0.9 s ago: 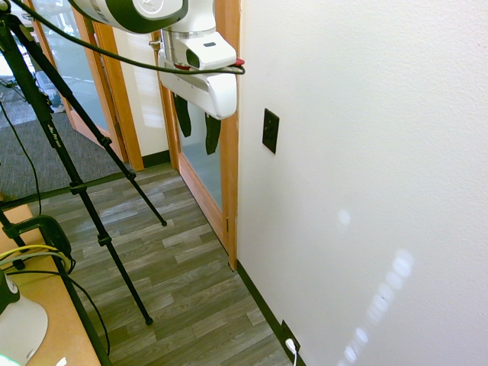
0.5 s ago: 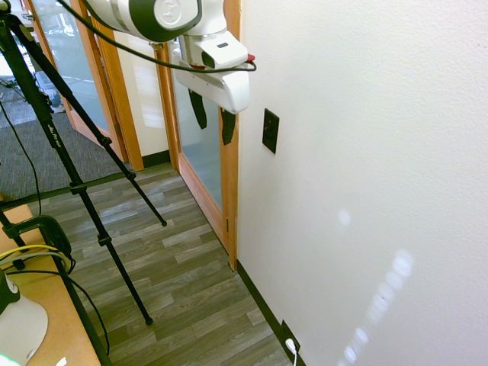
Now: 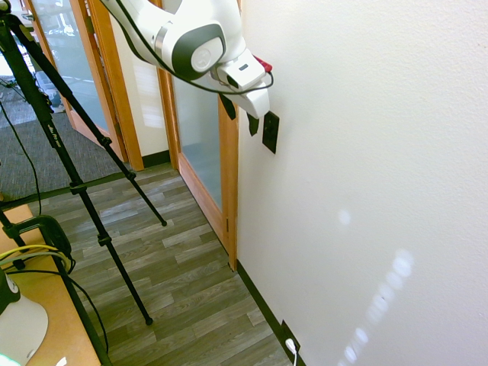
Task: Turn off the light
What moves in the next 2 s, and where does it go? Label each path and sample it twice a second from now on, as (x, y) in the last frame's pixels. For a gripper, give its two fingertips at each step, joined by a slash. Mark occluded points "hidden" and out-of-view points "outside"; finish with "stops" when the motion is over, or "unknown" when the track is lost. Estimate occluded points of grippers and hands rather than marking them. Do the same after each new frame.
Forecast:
gripper: (254, 132)/(235, 118) (265, 132)/(250, 117) (266, 123)/(256, 113) (267, 126)/(263, 122) (265, 131)/(265, 131)

